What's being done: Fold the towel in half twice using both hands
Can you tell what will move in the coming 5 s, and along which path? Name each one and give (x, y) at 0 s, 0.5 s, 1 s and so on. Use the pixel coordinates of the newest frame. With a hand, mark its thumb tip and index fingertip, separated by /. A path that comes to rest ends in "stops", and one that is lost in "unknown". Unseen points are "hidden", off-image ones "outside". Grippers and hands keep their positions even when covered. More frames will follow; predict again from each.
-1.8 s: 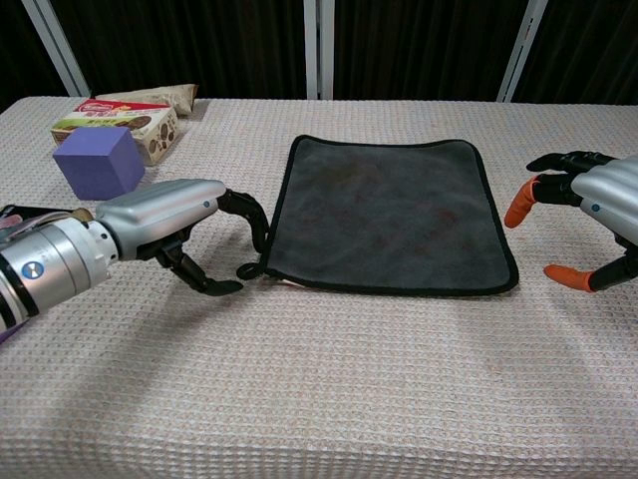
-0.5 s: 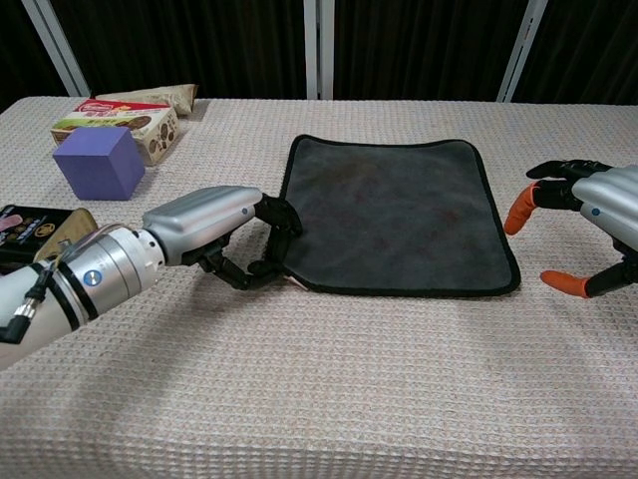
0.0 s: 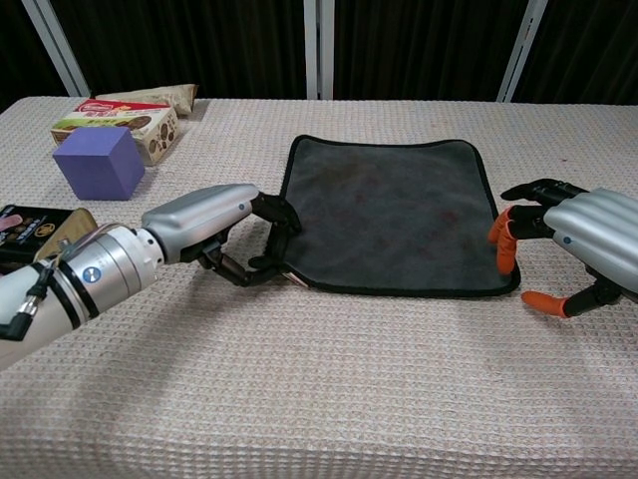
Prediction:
green and grey towel: (391, 219) (391, 219) (391, 218) (383, 226) (376, 234) (371, 232) (369, 224) (369, 219) (370, 217) (373, 215) (376, 214)
left robot hand: (278, 270)/(277, 261) (277, 270)/(276, 260) (265, 257)/(263, 249) (241, 255)/(239, 245) (226, 248)/(225, 237) (243, 221)/(247, 212) (248, 197)/(252, 191) (251, 187)/(255, 180) (228, 158)/(242, 116) (194, 150)/(213, 94) (162, 146)/(183, 88)
right robot hand: (523, 296)/(505, 270) (500, 294)/(494, 279) (495, 289)/(494, 277) (504, 283)/(508, 270) (506, 270)/(513, 256) (481, 228)/(485, 215) (466, 198)/(469, 185) (458, 191)/(461, 179) (455, 189)/(457, 177) (462, 190)/(465, 178) (474, 192)/(458, 139)

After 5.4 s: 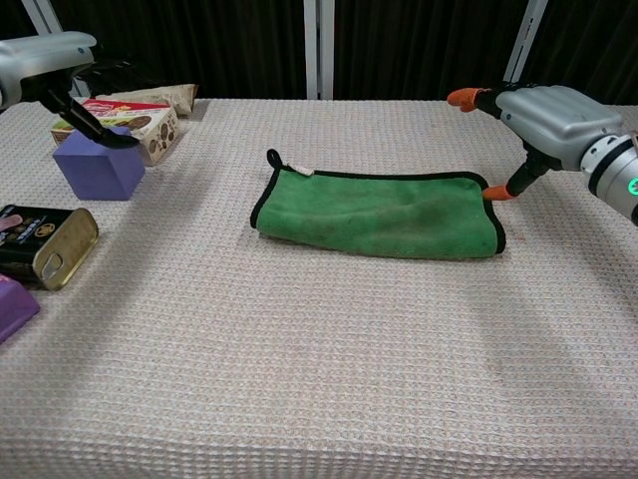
green and grey towel: (379, 213) (379, 213) (379, 213) (379, 211) (378, 213) (376, 215) (393, 210) (394, 205) (377, 203) (361, 209) (360, 211)
left robot hand: (138, 142)/(159, 85) (108, 146)/(127, 85) (97, 142)/(112, 82) (90, 139)/(102, 79) (87, 142)/(103, 84) (90, 148)/(105, 89) (85, 147)/(101, 87) (67, 145)/(86, 80) (45, 144)/(68, 72) (35, 141)/(58, 69) (22, 137)/(42, 66)
right robot hand: (484, 194)/(450, 99) (515, 226)/(483, 185) (505, 232)/(474, 205) (497, 219)/(471, 206) (491, 212)/(471, 205) (485, 210)/(462, 205) (500, 191)/(479, 192) (461, 172)/(441, 173) (377, 160)/(355, 156) (332, 185)/(298, 169) (356, 181)/(282, 108)

